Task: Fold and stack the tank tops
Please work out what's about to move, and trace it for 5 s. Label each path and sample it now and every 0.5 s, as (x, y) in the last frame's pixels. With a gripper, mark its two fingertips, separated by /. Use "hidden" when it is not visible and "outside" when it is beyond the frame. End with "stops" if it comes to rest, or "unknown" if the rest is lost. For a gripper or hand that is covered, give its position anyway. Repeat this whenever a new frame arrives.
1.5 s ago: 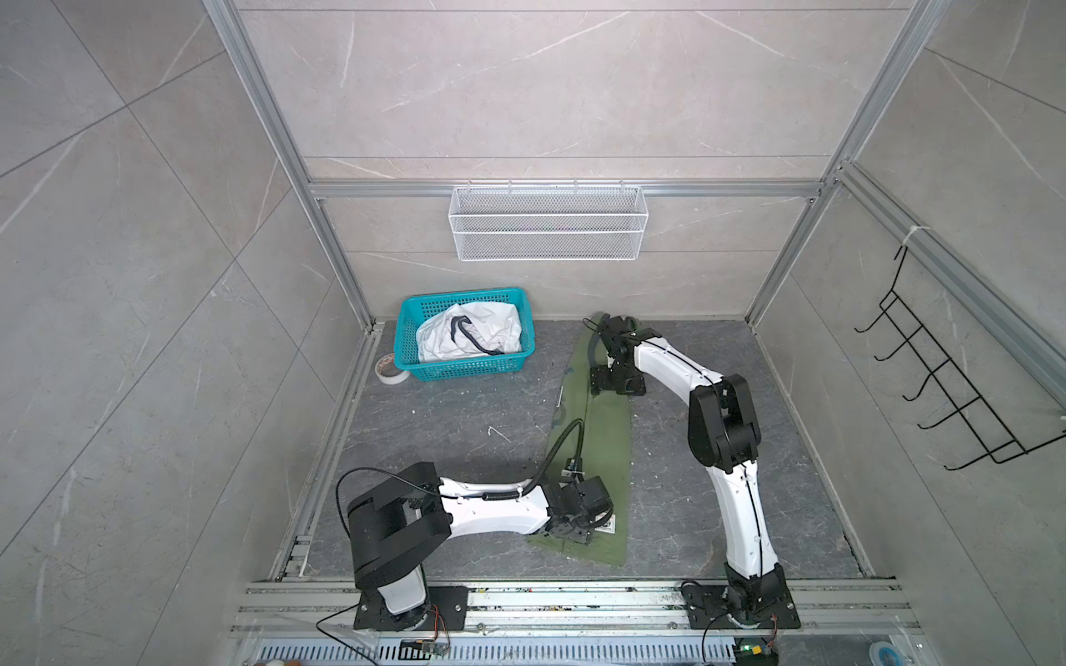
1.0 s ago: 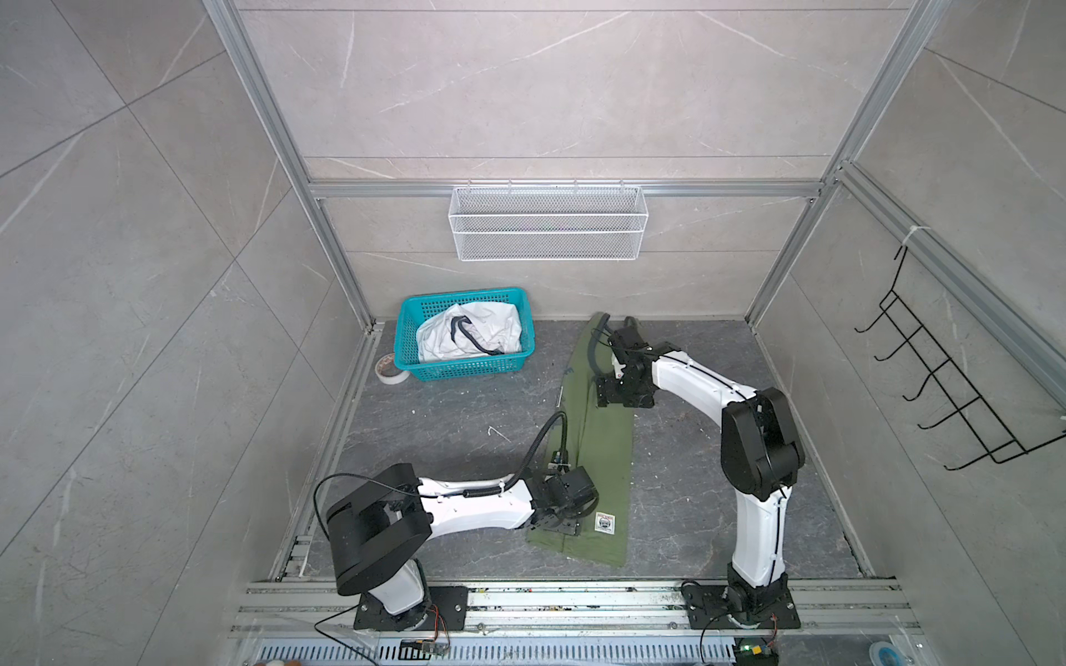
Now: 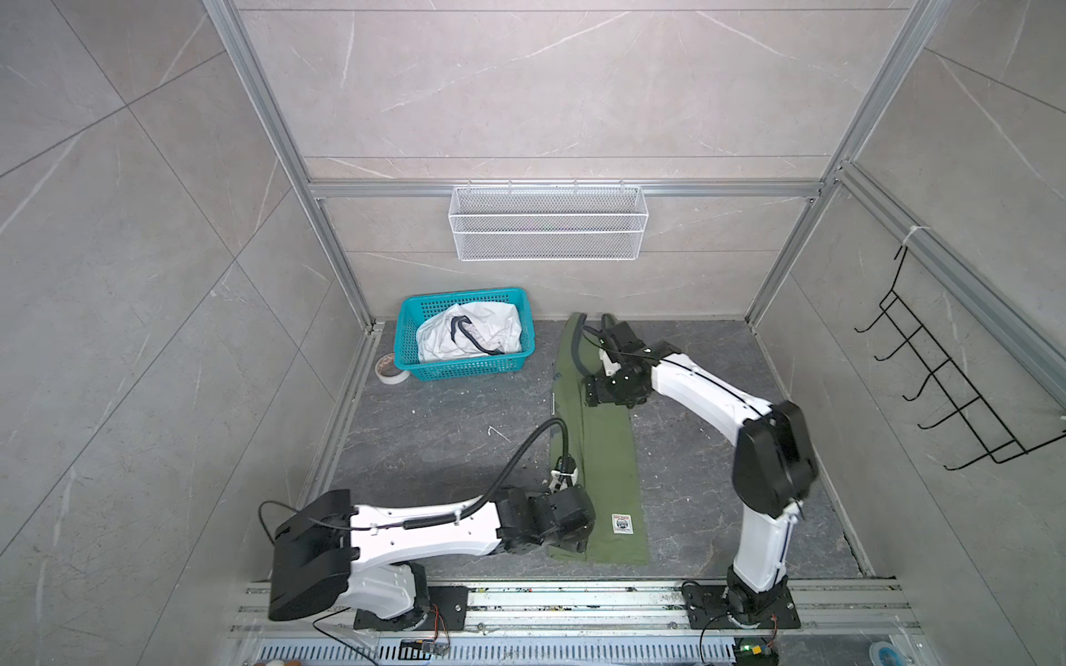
green tank top: (596, 446) (596, 446) (596, 446) (596, 446) (597, 447) (599, 442) (594, 411) (593, 397) stops
robot's left gripper: (555, 518)/(588, 527) (524, 536)/(551, 538) (546, 550)/(565, 550) (557, 553)/(571, 554) (566, 558)/(569, 559) (584, 543)/(585, 543) (576, 445)/(576, 445) (573, 396)/(574, 395) (577, 388)/(581, 387) (544, 397)/(567, 392) (559, 391)/(579, 390)
robot's right gripper: (588, 400)/(620, 398) (636, 483)/(666, 487) (646, 544)/(666, 553) (639, 550)/(652, 558) (642, 561)/(643, 561) (661, 542)/(661, 542) (634, 444)/(635, 445) (621, 395)/(622, 396) (623, 394)/(624, 395) (624, 398)/(649, 404) (628, 402)/(648, 411)

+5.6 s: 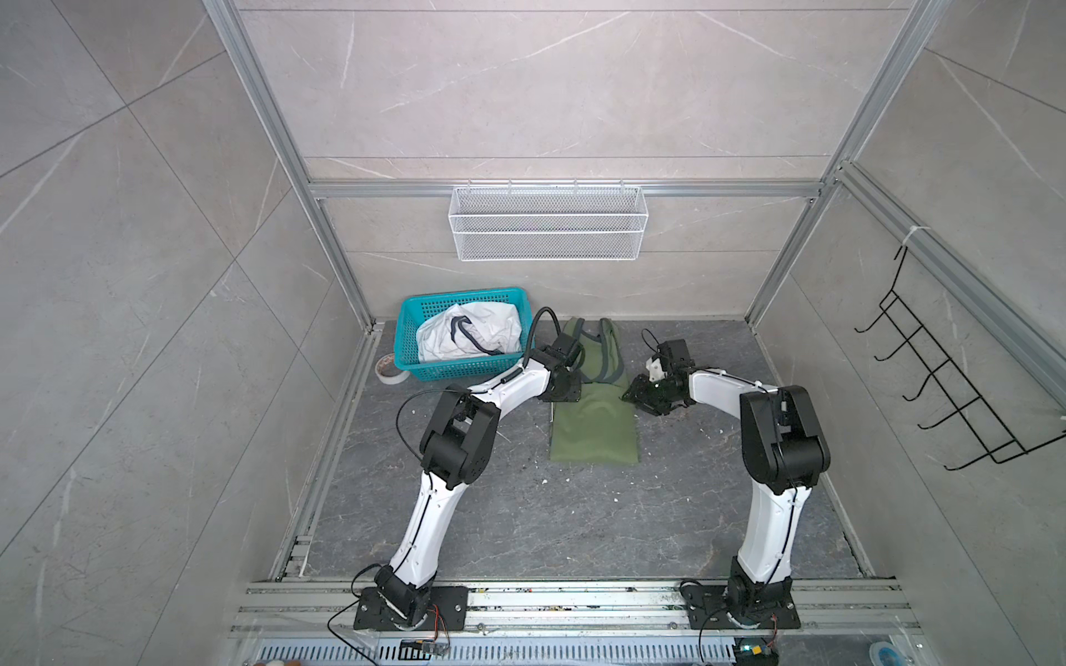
green tank top: (593, 396) (593, 396) (593, 396) (592, 395) (591, 395) (591, 395) (591, 395) (591, 395) (593, 406) (598, 438) (603, 416)
robot's left gripper: (562, 393)/(577, 393) (570, 388)/(571, 388) (565, 387)/(565, 387) (560, 379)/(567, 379) (533, 396)/(562, 394) (528, 440)/(553, 434) (543, 448)/(564, 441) (555, 457)/(566, 453) (563, 467)/(564, 467) (569, 501)/(570, 501) (584, 429)/(585, 429)
robot's right gripper: (623, 398)/(635, 405) (625, 399)/(627, 400) (623, 391)/(623, 392) (616, 385)/(623, 388) (629, 390)/(656, 400) (626, 433)/(647, 445) (626, 447)/(642, 457) (623, 454)/(631, 460) (631, 464)/(632, 465) (649, 492)/(650, 492) (653, 440)/(654, 440)

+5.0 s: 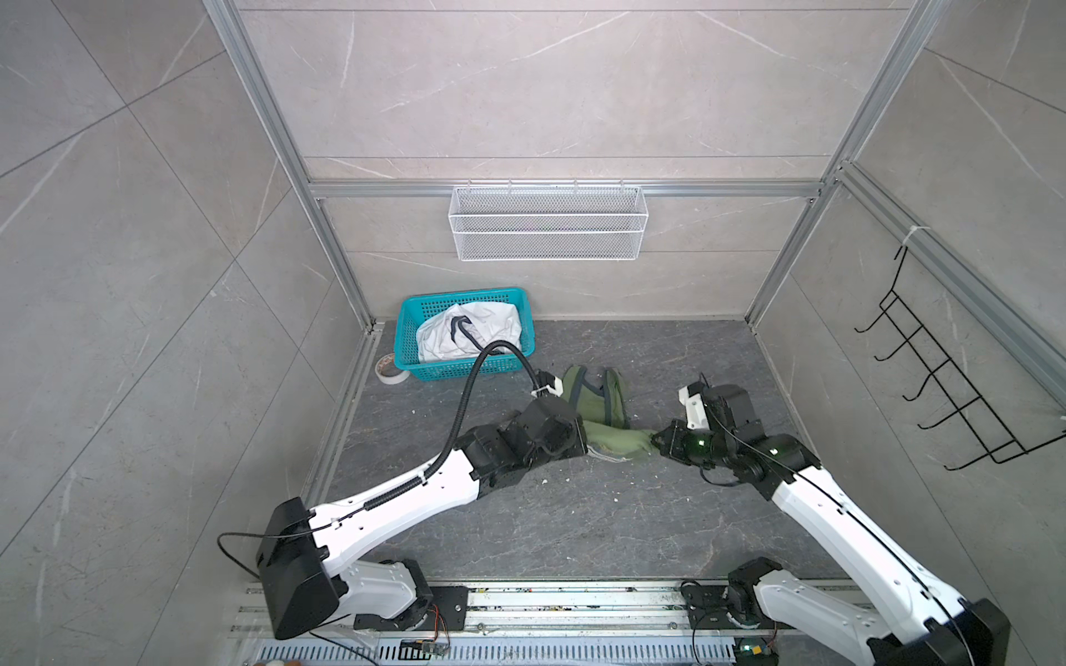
green tank top: (603, 416) (591, 413) (591, 391) (591, 391) (591, 391) (591, 390) (590, 386) (590, 386) (616, 380) (661, 370) (670, 368)
robot's left gripper: (584, 429)/(585, 429) (564, 374)/(565, 374) (567, 350)/(568, 350) (561, 348)/(572, 342) (556, 349)/(575, 342) (575, 361)/(590, 356) (570, 356)/(591, 349) (540, 348)/(570, 340) (479, 424)/(515, 415) (460, 432)/(496, 421) (454, 438)/(491, 427)
robot's right gripper: (653, 440)/(654, 440) (633, 385)/(634, 385) (629, 360)/(629, 361) (618, 355)/(633, 362) (611, 357)/(631, 364) (603, 359)/(619, 364) (607, 356)/(628, 362) (586, 366)/(620, 367) (584, 406)/(619, 401) (649, 391)/(685, 384) (644, 374)/(682, 366)

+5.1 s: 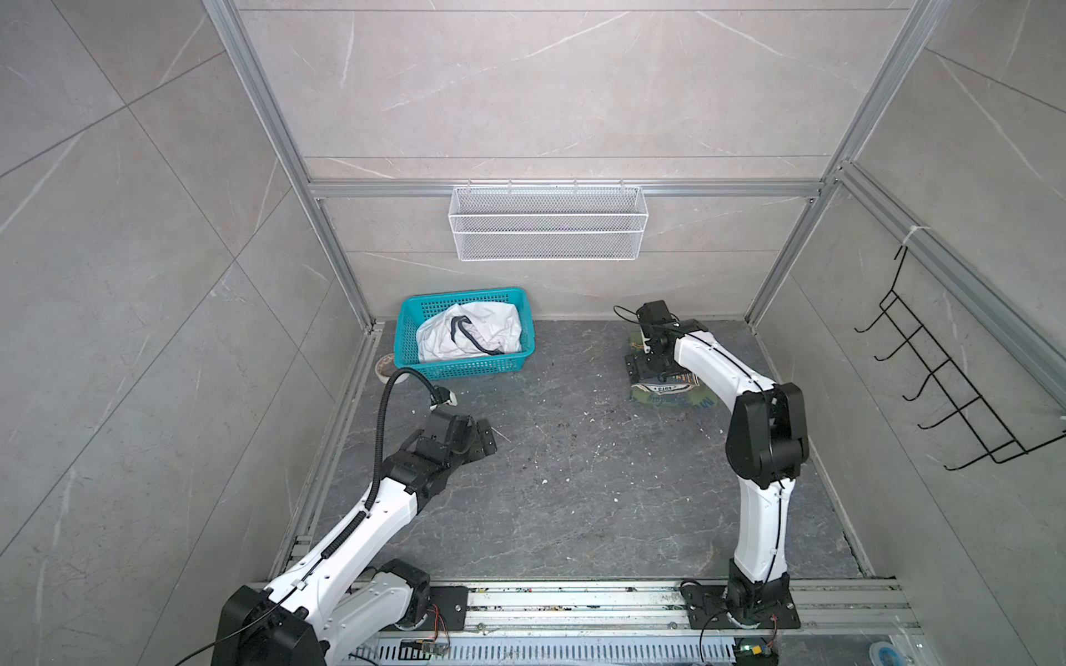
green tank top: (670, 368) (680, 367) (698, 366) stops
white tank top: (470, 331) (470, 331) (470, 331) (470, 331) (470, 331) (470, 331) (463, 321) (476, 291) (539, 366) (560, 436) (549, 447)
robot's left gripper: (454, 439)/(491, 428) (452, 443)/(490, 432) (453, 447)/(490, 436) (443, 377)/(480, 364) (422, 335)/(454, 320) (436, 352)/(456, 343) (445, 324)/(446, 324) (460, 225)/(460, 224) (544, 310)/(544, 310) (498, 456)/(529, 452) (522, 457)/(551, 457)
robot's right gripper: (637, 375)/(674, 368) (639, 380)/(674, 374) (659, 377)/(695, 374) (614, 393)/(651, 388) (596, 435)/(634, 427) (600, 463)/(637, 455) (605, 460)/(643, 454) (613, 469)/(650, 465) (625, 467)/(662, 463) (615, 471)/(649, 467) (598, 465)/(636, 463)

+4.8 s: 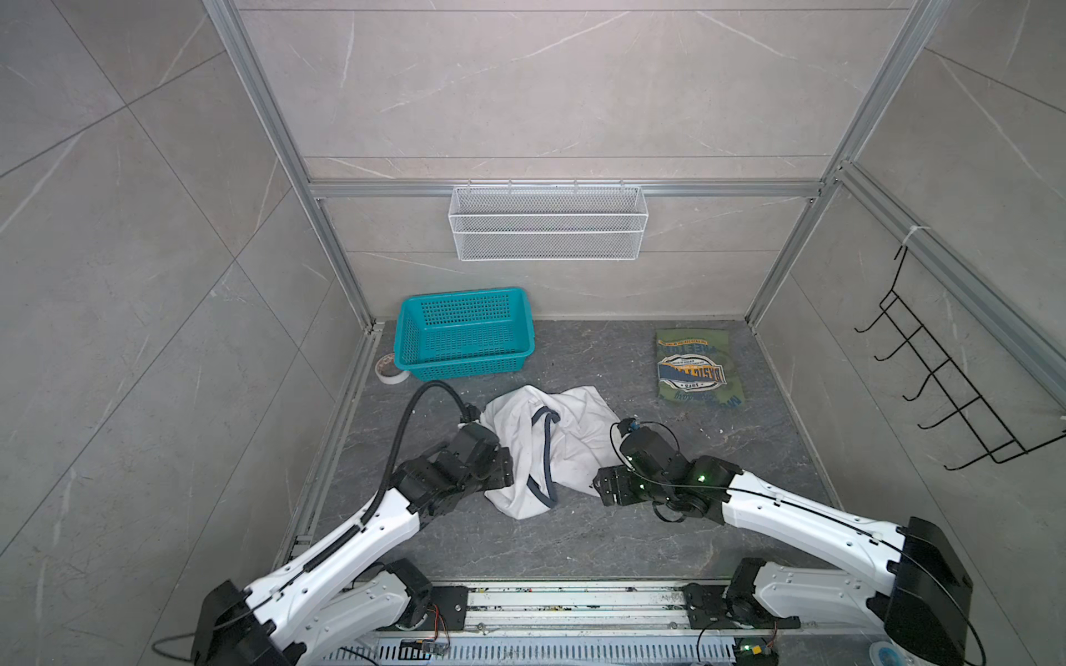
white tank top: (548, 446) (551, 447) (554, 448) (555, 450) (524, 463) (517, 466) (536, 431) (570, 438) (541, 470) stops
robot's left gripper: (485, 466)/(516, 462) (546, 419)/(572, 419) (545, 415)/(555, 417) (513, 412)/(513, 412) (433, 465)/(434, 465) (435, 471)/(436, 471) (433, 376)/(434, 376) (453, 415)/(454, 414) (446, 500)/(471, 489) (472, 453)/(497, 446) (487, 460)/(506, 453)
robot's right gripper: (595, 483)/(630, 476) (608, 460)/(645, 461) (617, 472)/(654, 473) (619, 468)/(657, 469) (605, 465)/(637, 471) (603, 473)/(611, 475) (662, 367)/(663, 367) (687, 411)/(688, 411) (661, 508)/(679, 512) (659, 468)/(688, 475) (653, 466)/(680, 474)

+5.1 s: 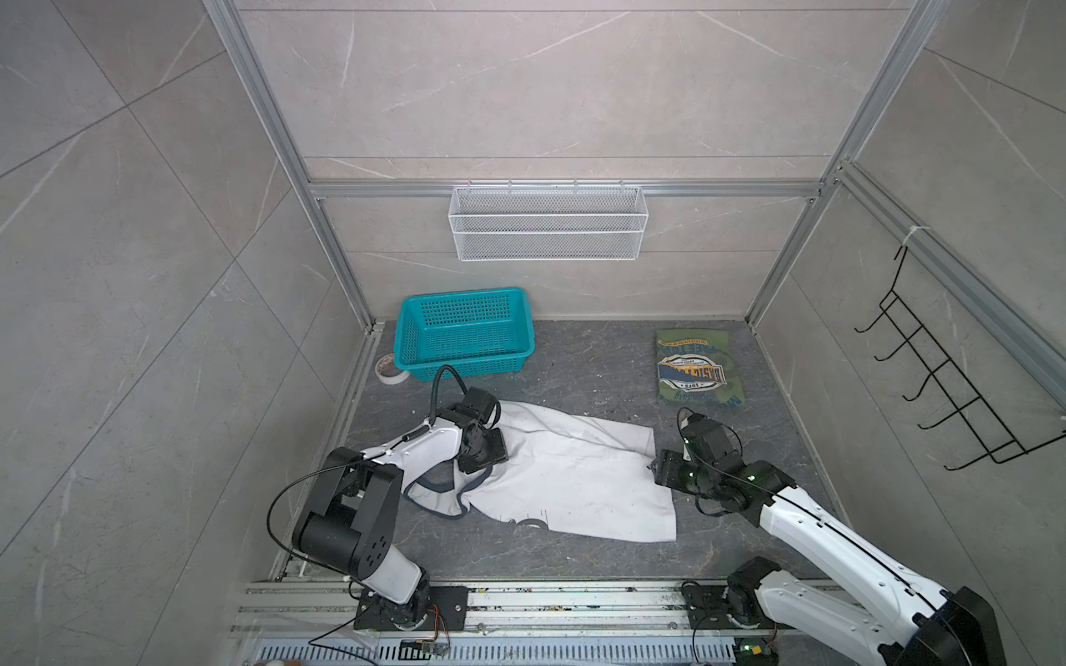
white tank top: (541, 470) (541, 470) (542, 470) (544, 467) (557, 445) (568, 426) (568, 396) (571, 355) (570, 431) (570, 460) (570, 461)
robot's left gripper: (488, 463)/(508, 456) (498, 466)/(510, 462) (504, 465)/(505, 465) (490, 446)/(492, 445) (463, 402)/(464, 402) (428, 341)/(430, 341) (459, 322)/(461, 322) (455, 293)/(457, 293) (501, 489)/(502, 489) (495, 520)/(513, 515) (498, 489)/(518, 486)
robot's right gripper: (652, 465)/(679, 473) (647, 462)/(673, 470) (648, 458)/(663, 466) (656, 458)/(658, 459) (684, 414)/(685, 414) (738, 358)/(739, 358) (706, 321)/(707, 322) (724, 287)/(725, 288) (692, 468)/(693, 468) (690, 497)/(717, 516) (672, 490)/(695, 503)

